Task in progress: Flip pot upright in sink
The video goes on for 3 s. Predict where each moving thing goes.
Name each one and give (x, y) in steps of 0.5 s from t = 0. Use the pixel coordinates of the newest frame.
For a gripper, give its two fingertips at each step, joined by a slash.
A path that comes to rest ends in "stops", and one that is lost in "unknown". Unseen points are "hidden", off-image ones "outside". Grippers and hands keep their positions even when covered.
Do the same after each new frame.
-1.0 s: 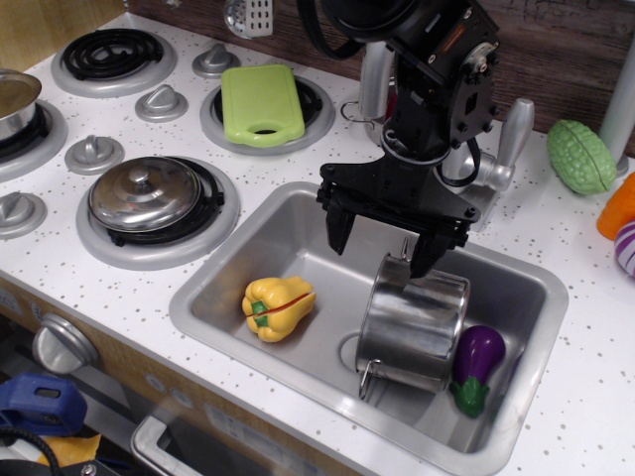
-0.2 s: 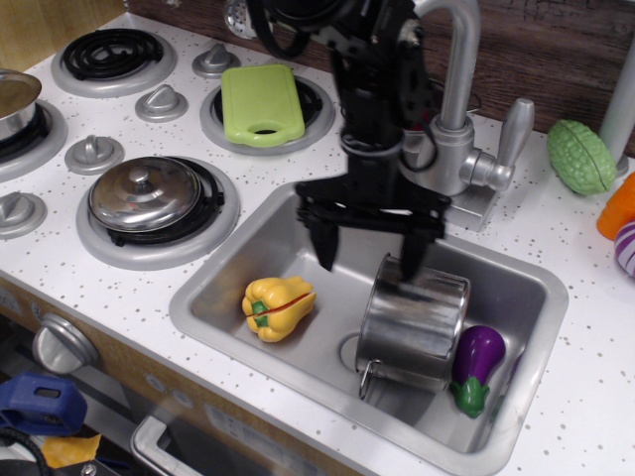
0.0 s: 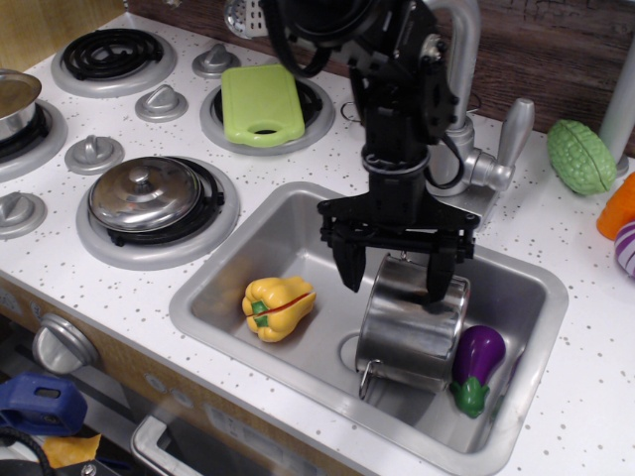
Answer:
steel pot: (413, 323) (416, 326) (421, 325) (423, 325) (425, 321) (401, 320) (354, 309)
black robot gripper: (354, 291)/(436, 300) (362, 306)/(440, 299) (374, 320)/(446, 297) (389, 335)/(453, 307) (409, 328)/(450, 302) (426, 313)/(449, 307) (399, 313)/(421, 315)

